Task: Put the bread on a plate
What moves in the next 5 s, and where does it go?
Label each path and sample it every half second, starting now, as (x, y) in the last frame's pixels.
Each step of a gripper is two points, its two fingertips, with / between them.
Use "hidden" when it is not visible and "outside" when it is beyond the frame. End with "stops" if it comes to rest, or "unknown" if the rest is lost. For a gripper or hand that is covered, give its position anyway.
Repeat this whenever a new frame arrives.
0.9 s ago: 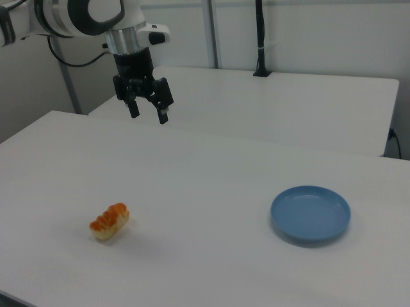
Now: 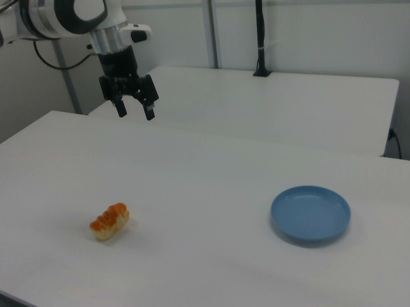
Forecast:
orange-topped bread roll: (110, 221) (110, 221) (110, 221) (110, 221) (110, 221) (110, 221) (110, 221) (111, 222) (111, 222) (126, 204) (146, 181)
gripper: (151, 119)/(125, 116) (151, 119)/(125, 116) (149, 119)/(124, 117) (141, 123)/(115, 121) (102, 147)/(76, 142) (95, 184)/(74, 177) (108, 204)/(87, 199) (116, 218)/(95, 215) (121, 226)/(102, 222) (118, 224)/(109, 222) (143, 194)/(135, 191)

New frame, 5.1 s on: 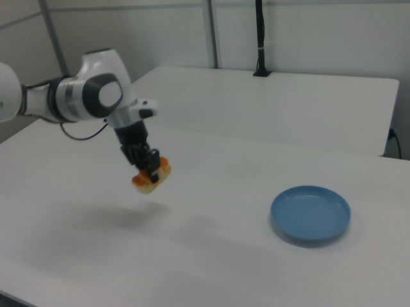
orange-topped bread roll: (151, 175) (200, 168) (245, 164) (266, 178) (288, 191) (307, 203) (312, 209) (316, 212) stops
gripper: (155, 182)/(147, 179) (211, 166)/(203, 163) (252, 172)/(244, 167) (286, 184)/(279, 179) (301, 202)/(293, 196) (312, 212)/(302, 205) (320, 217)/(302, 205) (311, 191)/(294, 180) (213, 123)/(194, 114) (141, 95)/(116, 92) (146, 108)/(121, 106)

